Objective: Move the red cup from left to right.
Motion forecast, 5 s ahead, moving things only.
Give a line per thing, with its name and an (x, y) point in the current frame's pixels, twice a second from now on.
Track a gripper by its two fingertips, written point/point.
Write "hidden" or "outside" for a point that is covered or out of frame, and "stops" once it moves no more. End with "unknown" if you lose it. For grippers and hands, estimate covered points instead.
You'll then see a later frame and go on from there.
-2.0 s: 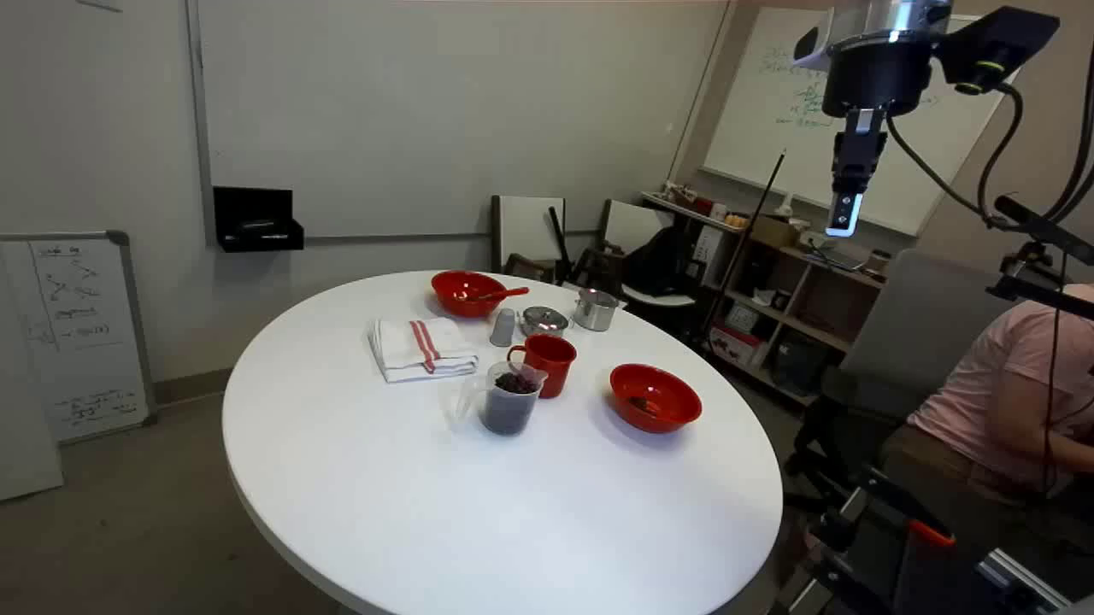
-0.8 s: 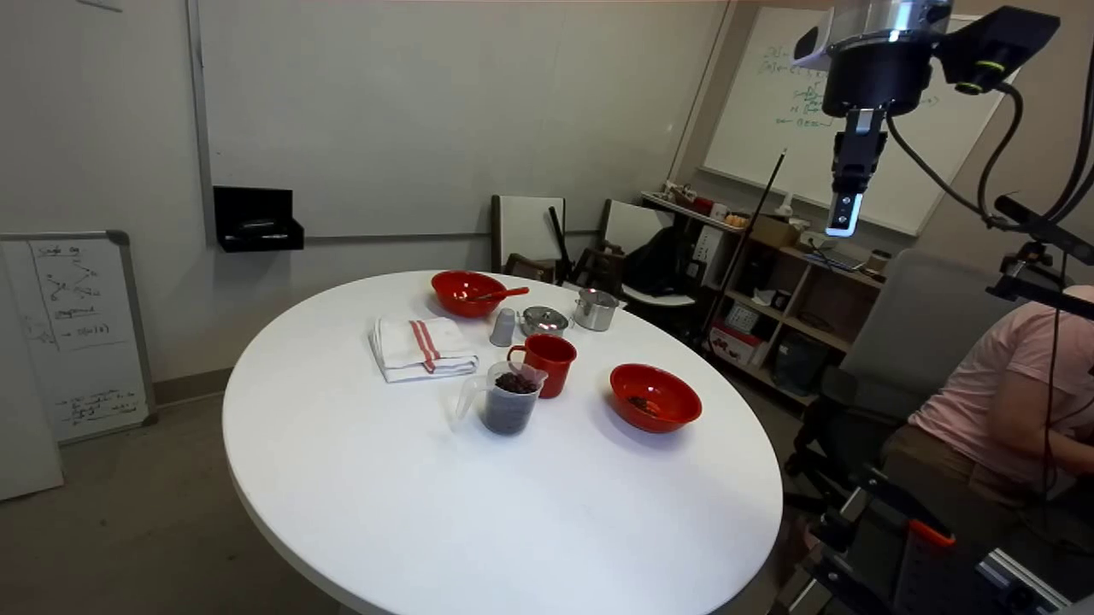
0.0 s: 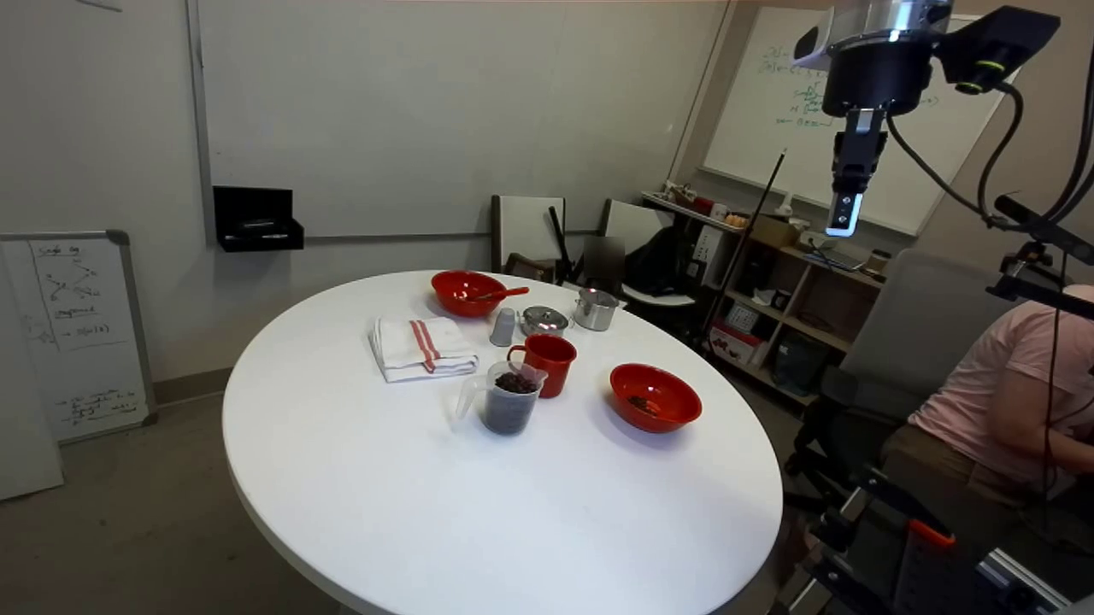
gripper: (837, 232)/(837, 235) (837, 232)/(837, 235) (837, 232)/(837, 235) (837, 232)/(837, 235) (800, 193)/(791, 192) (787, 184)/(775, 183) (703, 168)/(681, 167) (645, 200)/(620, 205) (625, 259)/(598, 269) (618, 267)/(591, 277) (588, 289)/(558, 301)

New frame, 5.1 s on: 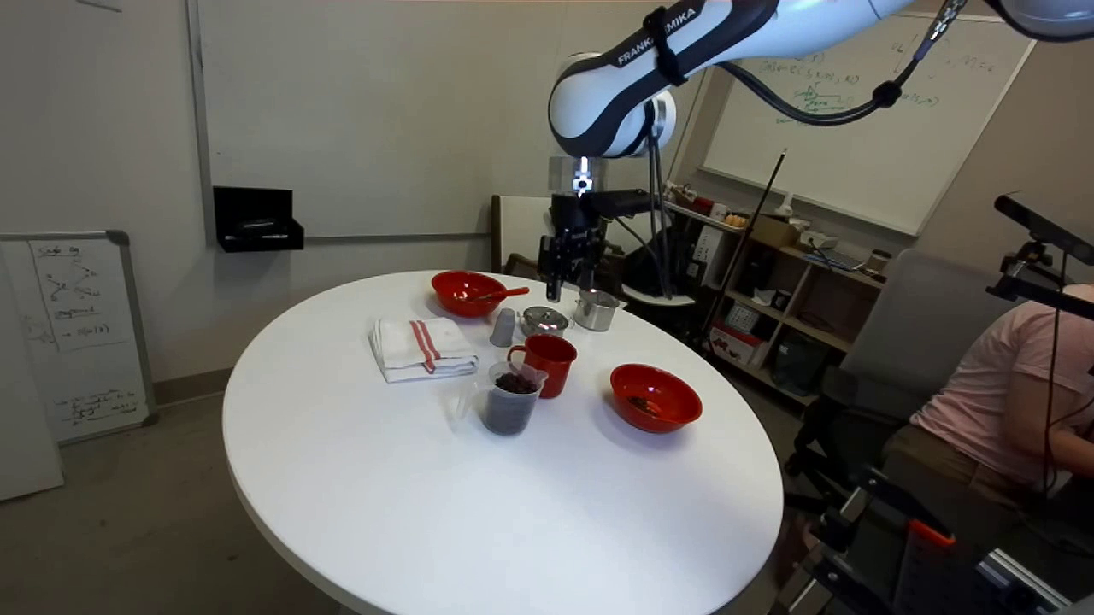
red cup: (547, 366) (547, 366) (547, 366) (547, 366) (545, 367) (537, 361) (538, 326) (564, 287) (605, 293) (631, 309) (644, 319)
gripper: (585, 290)/(555, 302) (587, 297)/(557, 308) (595, 311)/(566, 321) (584, 329)/(556, 340) (565, 350)/(542, 362) (558, 359)/(551, 362) (561, 317)/(558, 318) (585, 275)/(582, 275) (635, 288)/(632, 287) (669, 316)/(666, 315) (671, 325)/(667, 323)

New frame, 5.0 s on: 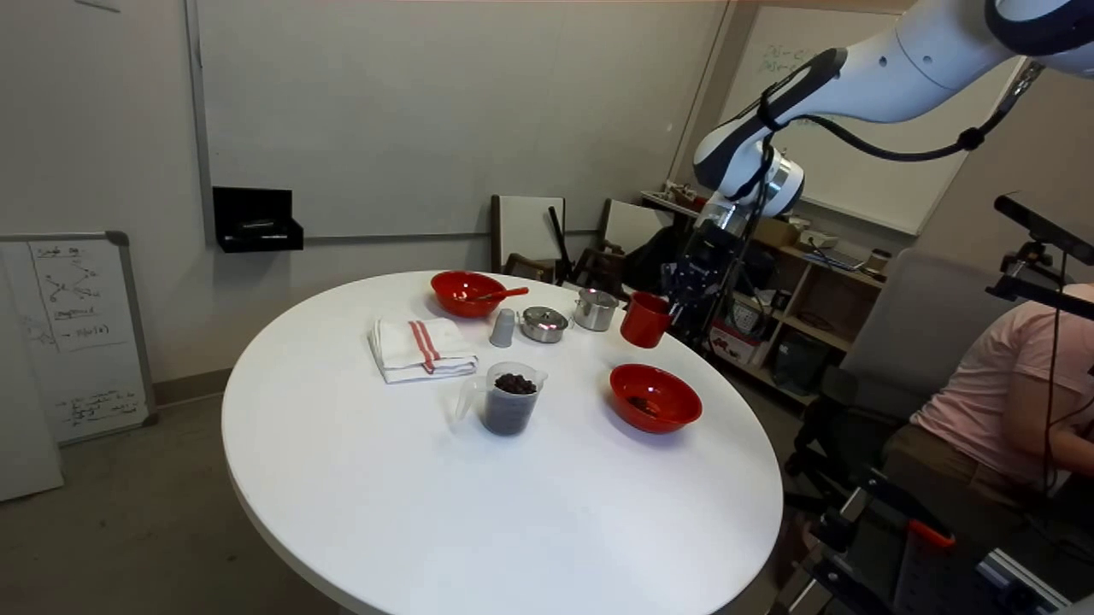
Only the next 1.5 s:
red cup: (644, 319) (643, 352) stops
gripper: (671, 325)/(667, 323) (669, 357)/(665, 355) (665, 361)/(659, 357) (667, 346)/(639, 332)

